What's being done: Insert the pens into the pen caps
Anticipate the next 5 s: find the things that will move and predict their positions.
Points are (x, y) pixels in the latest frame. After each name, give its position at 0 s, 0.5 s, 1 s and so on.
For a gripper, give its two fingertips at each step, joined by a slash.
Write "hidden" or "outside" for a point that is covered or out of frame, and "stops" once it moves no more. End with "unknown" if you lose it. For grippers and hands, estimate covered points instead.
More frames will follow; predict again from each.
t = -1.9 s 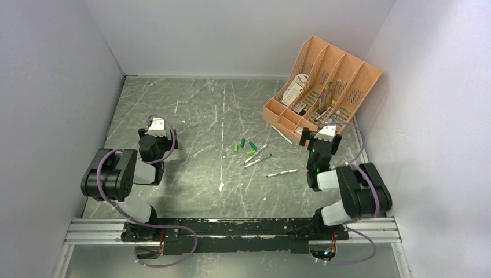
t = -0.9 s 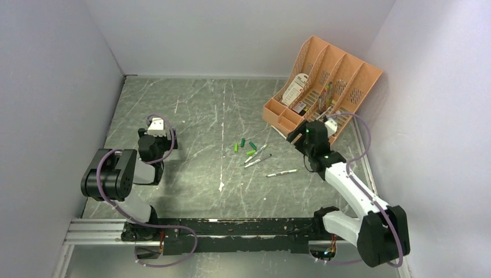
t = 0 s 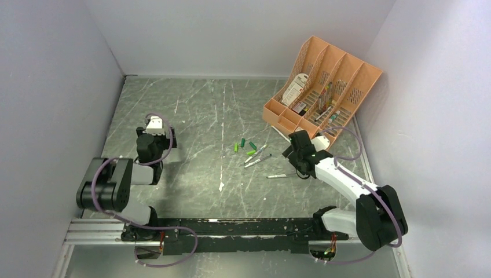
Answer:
white pen: (282, 175) (282, 173) (282, 173) (282, 173) (282, 173) (282, 169) (281, 158) (281, 153) (284, 149) (280, 148) (270, 150)
robot's left gripper: (153, 132)/(173, 132) (208, 105)/(225, 114) (259, 156)/(266, 169) (267, 159)/(272, 172) (278, 171)/(280, 179) (276, 178)/(276, 178) (284, 159)/(284, 159) (286, 151)/(286, 151) (283, 151)/(287, 155) (264, 132)/(273, 142) (269, 140)/(275, 149)
robot's right gripper: (287, 154)/(298, 165) (291, 142)/(304, 155) (311, 137)/(326, 152) (312, 140)/(327, 155) (313, 140)/(329, 155) (309, 141)/(323, 153) (290, 141)/(302, 149) (286, 142)/(295, 147) (286, 145)/(287, 145) (276, 147)/(277, 147) (265, 151)/(266, 151)

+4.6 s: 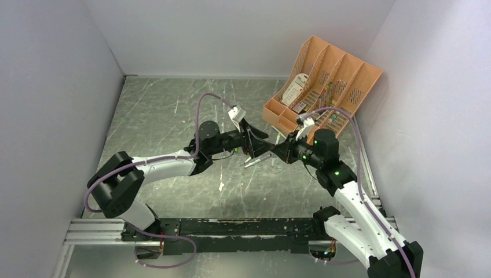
white pen: (275, 148) (268, 150) (262, 151) hidden hidden hidden hidden (259, 150) (242, 139) (235, 131) (236, 138)
robot's left gripper: (268, 136)/(274, 146) (271, 143)/(274, 148) (264, 142)/(269, 149) (258, 132)/(262, 138) (259, 129)/(266, 137) (266, 130)/(275, 139) (264, 137)/(273, 144) (267, 141)/(267, 141) (246, 125)/(246, 125) (238, 116)/(238, 116) (240, 128)/(240, 128)
robot's right gripper: (272, 148)/(273, 147) (263, 152)/(264, 151) (260, 152)/(261, 152) (257, 155)/(258, 154) (256, 157)/(257, 156) (259, 157)/(260, 156) (257, 157)/(258, 156) (257, 156)/(263, 152) (260, 147)/(266, 150) (258, 139)/(261, 144) (258, 141)/(256, 148)

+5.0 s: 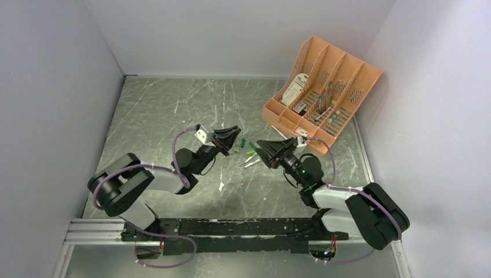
white pen: (236, 138) (242, 140) hidden hidden hidden hidden (252, 137) (249, 131) (252, 122) stops
robot's left gripper: (240, 128)/(240, 128) (254, 130)/(255, 130) (264, 135)/(264, 135) (265, 142)/(266, 143) (269, 145)/(269, 145) (268, 146)/(269, 147) (253, 134)/(254, 136) (220, 112)/(234, 121) (224, 115)/(228, 119) (243, 130)/(243, 139) (249, 135)/(250, 143)
robot's right gripper: (258, 140)/(256, 148) (258, 137)/(253, 147) (254, 141)/(248, 152) (251, 138)/(247, 146) (251, 134)/(245, 144) (256, 132)/(255, 133) (246, 126)/(245, 128) (243, 125)/(243, 126) (246, 114)/(247, 114) (242, 123)/(243, 123) (241, 122)/(241, 121)

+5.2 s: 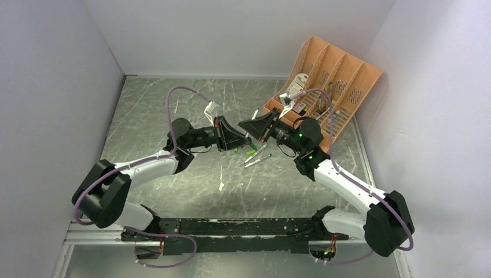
white pen: (251, 125) (252, 126) (250, 129) (243, 130) (228, 126) (217, 125) (215, 127) (215, 127) (219, 134) (231, 142) (236, 143)
dark green pen cap: hidden hidden hidden (242, 142) (242, 142) (242, 142) hidden hidden hidden (238, 114) (237, 114)
robot's left gripper: (251, 141)/(251, 141) (252, 142)/(252, 142) (252, 136)/(253, 142) (255, 138)/(255, 138) (227, 125)/(227, 125) (223, 129)/(223, 129) (219, 129)/(219, 129) (219, 129)/(219, 129) (223, 132)/(223, 132) (241, 148)/(241, 148) (243, 147)/(243, 147)
robot's right gripper: (240, 123)/(240, 122) (245, 118)/(247, 117) (243, 122)/(244, 121) (242, 125)/(244, 123) (260, 122)/(261, 122) (241, 132)/(249, 131) (240, 142)/(245, 141) (240, 141)/(243, 141) (246, 142)/(247, 142) (240, 113)/(241, 113) (237, 110)/(238, 110)

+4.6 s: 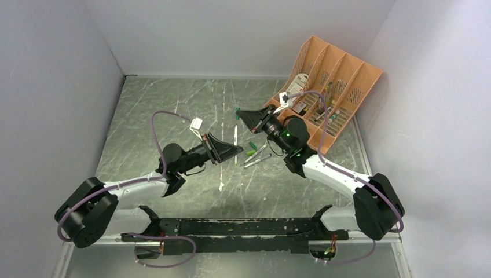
white pen: (236, 144) (236, 143) (236, 143) (238, 140) (237, 139) (235, 136) (235, 137) (235, 137) (237, 136) (237, 136) (226, 140)
dark green pen cap: (238, 114) (237, 114) (237, 117) (237, 119) (238, 122) (240, 121) (240, 123) (240, 123) (241, 123) (241, 124) (230, 127)
robot's left gripper: (242, 148)/(242, 148) (243, 147)/(243, 147) (243, 147)/(243, 147) (244, 144)/(244, 144) (242, 141)/(242, 141) (240, 136)/(240, 137) (240, 138)/(240, 138) (240, 138)/(240, 138) (241, 137)/(241, 137) (243, 137)/(243, 137) (226, 143)/(226, 143)
robot's right gripper: (238, 111)/(239, 111) (238, 110)/(238, 110) (237, 113)/(238, 113) (237, 117)/(237, 116) (239, 121)/(241, 120) (245, 122)/(254, 116) (239, 116)/(249, 111) (238, 118)/(240, 117) (239, 118)/(240, 117) (241, 119)/(242, 118) (263, 120)/(274, 119)

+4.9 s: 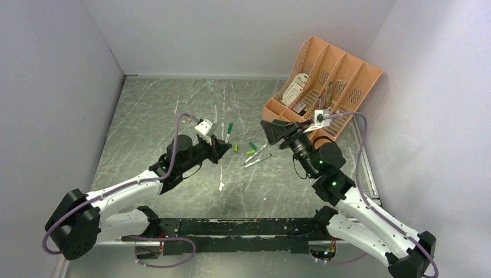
white pen: (226, 140) hidden hidden hidden (213, 147) (213, 147) (213, 147) (213, 147) hidden (213, 147) (213, 147)
dark green pen cap: (230, 127) hidden hidden hidden (216, 136) (216, 136) (216, 136) (216, 136) hidden (216, 136) (216, 136)
white pen with dark tip: (258, 160) (258, 160) (258, 160) (258, 160) (258, 160) (261, 165) (262, 169) (262, 169) (260, 168) (260, 171) (260, 176)
robot's left gripper: (229, 143)/(229, 143) (214, 141)/(214, 141) (208, 147)/(218, 147) (225, 132)/(228, 133) (247, 170)/(247, 170) (251, 175)/(251, 175) (252, 172)/(252, 172) (252, 170)/(252, 170) (245, 162)/(245, 162) (220, 145)/(220, 145) (216, 147)/(216, 147)
robot's right gripper: (262, 121)/(273, 120) (254, 133)/(266, 133) (251, 140)/(264, 141) (266, 150)/(267, 150) (264, 148)/(264, 148) (266, 156)/(266, 156) (266, 165)/(266, 165) (264, 168)/(267, 168) (251, 164)/(269, 160) (253, 170)/(262, 167) (256, 173)/(257, 172)

